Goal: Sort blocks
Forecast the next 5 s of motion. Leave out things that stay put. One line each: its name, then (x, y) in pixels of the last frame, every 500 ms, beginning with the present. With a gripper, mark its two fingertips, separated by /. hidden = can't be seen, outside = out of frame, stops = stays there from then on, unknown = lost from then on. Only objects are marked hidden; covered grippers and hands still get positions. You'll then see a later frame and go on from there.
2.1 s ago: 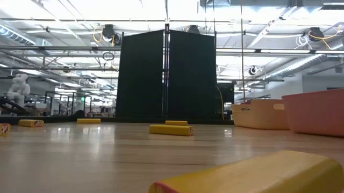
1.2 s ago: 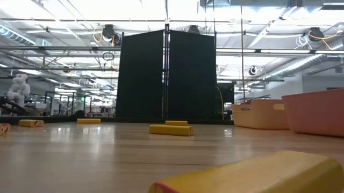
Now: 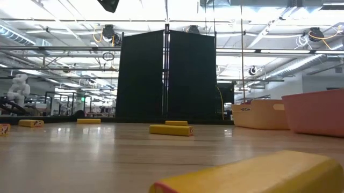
yellow block: (171, 130) (171, 130) (171, 130) (171, 130) (171, 130) (196, 114) (239, 92) hidden hidden hidden hidden
robot's left gripper: outside outside (124, 32)/(111, 14) (179, 78)/(172, 77) (180, 124)/(172, 128) (190, 122)/(189, 122) (251, 60)/(254, 57) (258, 87)/(262, 84) (255, 82)/(262, 76) (167, 80)/(169, 79) (110, 97)/(111, 96)

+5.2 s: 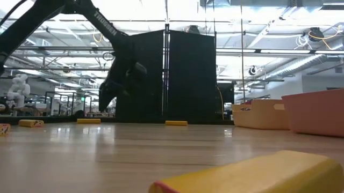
yellow block: (89, 121) (89, 121) (89, 121) (129, 106) (176, 89) (221, 82) (261, 86) hidden hidden hidden hidden
robot's left gripper: (99, 106)/(100, 107) (95, 108)/(97, 109) (87, 117)/(88, 118) (86, 121)/(86, 122) (139, 102)/(139, 100) (236, 53)/(238, 51) (260, 79)/(263, 77) (246, 78)/(251, 71) (201, 63)/(200, 54) (88, 31)/(73, 11) (1, 75)/outside
robot's right gripper: outside outside outside outside outside outside outside outside outside outside outside/(178, 11)

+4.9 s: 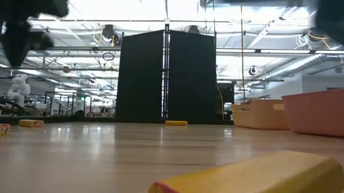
yellow block: (3, 129) (3, 129) (3, 129) (3, 129) (2, 129) (3, 129) (75, 91) (167, 66) (240, 79) hidden hidden
robot's left gripper: (20, 54)/outside (3, 97)/outside (3, 103)/outside outside outside outside (80, 80)/(78, 77) (174, 56)/(175, 53) (247, 64)/(250, 61) (261, 82)/(265, 78) (256, 86)/(261, 78)
robot's right gripper: outside (100, 28)/(126, 54) (83, 32)/(83, 32) (81, 51)/(81, 51) (98, 67)/(98, 67) (87, 73)/(87, 73) (143, 51)/(143, 51) (249, 35)/(249, 35) (269, 49)/(269, 49) stops

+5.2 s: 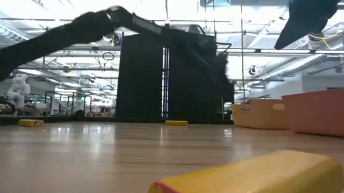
yellow block: (176, 123) (176, 123) (176, 123) (176, 123) (176, 122) (185, 117) (194, 112) (225, 94) (253, 87) hidden hidden
robot's left gripper: (234, 90)/(238, 84) (176, 102)/(174, 102) (177, 114)/(175, 114) (175, 119)/(174, 119) (171, 119)/(170, 119) (169, 120)/(168, 119) (193, 108)/(193, 107) (211, 96)/(212, 97) (253, 86)/(256, 86) (251, 91)/(258, 91) (214, 80)/(217, 81)
robot's right gripper: (276, 49)/(276, 49) (278, 56)/(278, 56) (280, 69)/(280, 69) (280, 72)/(280, 72) (277, 72)/(277, 72) (278, 72)/(278, 72) (274, 50)/(274, 50) (273, 46)/(273, 46) stops

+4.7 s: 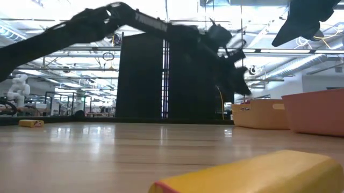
yellow block: (31, 123) (31, 123) (31, 123) (31, 123) (31, 124) (32, 124) (31, 124) (124, 99) (219, 75) (245, 80) (251, 96)
robot's left gripper: (246, 88)/(252, 88) (186, 70)/(186, 68) (131, 51)/(129, 45) (53, 98)/(43, 97) (44, 111)/(31, 112) (41, 117)/(26, 119) (36, 121)/(24, 122) (108, 112)/(105, 113) (220, 46)/(222, 44) (250, 73)/(253, 71) (249, 88)/(253, 86)
robot's right gripper: (273, 46)/(273, 46) (275, 43)/(275, 43) (272, 50)/(272, 50) (263, 48)/(263, 48) (265, 48)/(265, 48) (272, 44)/(272, 44) (283, 40)/(283, 40) (286, 45)/(286, 45) (282, 52)/(282, 52) (269, 58)/(269, 58) (267, 59)/(267, 59)

